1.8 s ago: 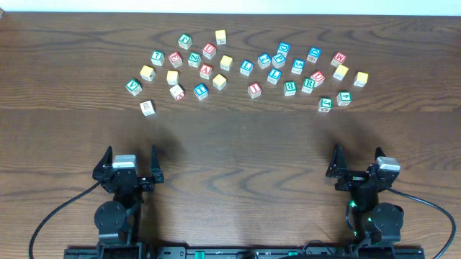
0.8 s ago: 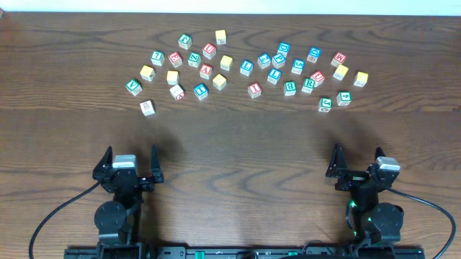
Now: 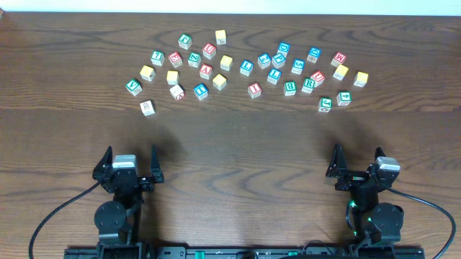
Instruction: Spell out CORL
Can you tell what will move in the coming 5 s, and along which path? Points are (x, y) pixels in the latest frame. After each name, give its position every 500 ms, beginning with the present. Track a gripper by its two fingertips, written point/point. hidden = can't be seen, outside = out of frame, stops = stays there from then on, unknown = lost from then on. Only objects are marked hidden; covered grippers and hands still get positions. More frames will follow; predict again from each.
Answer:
robot's left gripper: (112, 157)/(155, 154) (112, 157)/(155, 154) (107, 144)/(152, 142) (114, 103)/(160, 108) (122, 80)/(164, 83) (123, 77)/(165, 79) (124, 78)/(165, 80) (124, 77)/(165, 80) (123, 77)/(165, 79) (122, 49)/(161, 46) (140, 71)/(170, 69)
robot's right gripper: (338, 144)/(375, 148) (338, 144)/(375, 148) (338, 144)/(375, 148) (338, 144)/(375, 148) (338, 144)/(375, 148) (334, 144)/(372, 145) (342, 131)/(385, 130) (340, 89)/(384, 87) (327, 71)/(367, 70) (321, 75)/(359, 73) (319, 76)/(357, 75)

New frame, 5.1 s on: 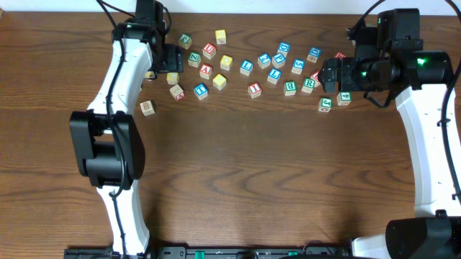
yellow letter block C: (173, 78) (173, 78) (173, 78) (173, 78) (173, 78) hidden hidden hidden hidden (191, 101) hidden
robot's left gripper: (142, 73)/(170, 71) (155, 77)/(178, 76) (155, 79)/(178, 78) (157, 82)/(177, 81) (157, 82)/(177, 81) (160, 85)/(175, 84) (162, 83)/(171, 82) (156, 59)/(166, 58) (175, 76)/(186, 75) (194, 112)/(204, 112) (198, 118)/(207, 117)

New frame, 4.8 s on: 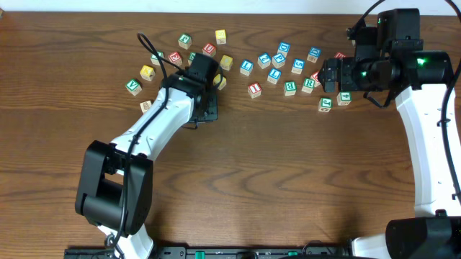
robot's left gripper: (197, 119)/(206, 118) (198, 116)/(207, 116) (198, 117)/(207, 117) (198, 121)/(207, 121) (199, 125)/(208, 126) (205, 126)/(213, 126) (216, 130)/(225, 131) stops

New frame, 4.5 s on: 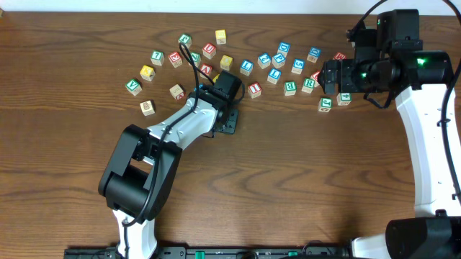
robot's left gripper: (214, 127)/(229, 129) (216, 130)/(226, 130) (217, 129)/(225, 129) (212, 130)/(229, 130) (212, 119)/(232, 121) (190, 90)/(212, 91) (175, 54)/(200, 54) (168, 52)/(200, 53) (166, 50)/(202, 53) stops
robot's right gripper: (319, 78)/(356, 77) (319, 78)/(356, 77) (319, 78)/(356, 77) (319, 78)/(356, 76) (319, 77)/(356, 76) (317, 74)/(354, 73) (296, 75)/(332, 69) (271, 82)/(305, 79) (261, 85)/(293, 82) (264, 66)/(295, 65) (260, 38)/(290, 40)

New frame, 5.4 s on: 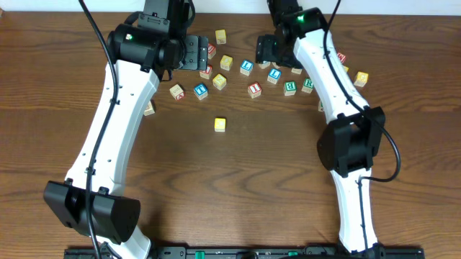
robot's left gripper: (168, 49)/(204, 51) (174, 54)/(207, 55) (185, 45)/(217, 46) (197, 51)/(228, 54) (207, 55)/(235, 59) (209, 50)/(237, 55) (209, 59)/(233, 64) (209, 66)/(228, 70) (213, 67)/(224, 70) (215, 67)/(222, 69) (210, 46)/(219, 46)
robot's right gripper: (261, 58)/(288, 63) (265, 61)/(292, 66) (303, 45)/(333, 53) (301, 48)/(333, 55) (301, 52)/(334, 59) stops

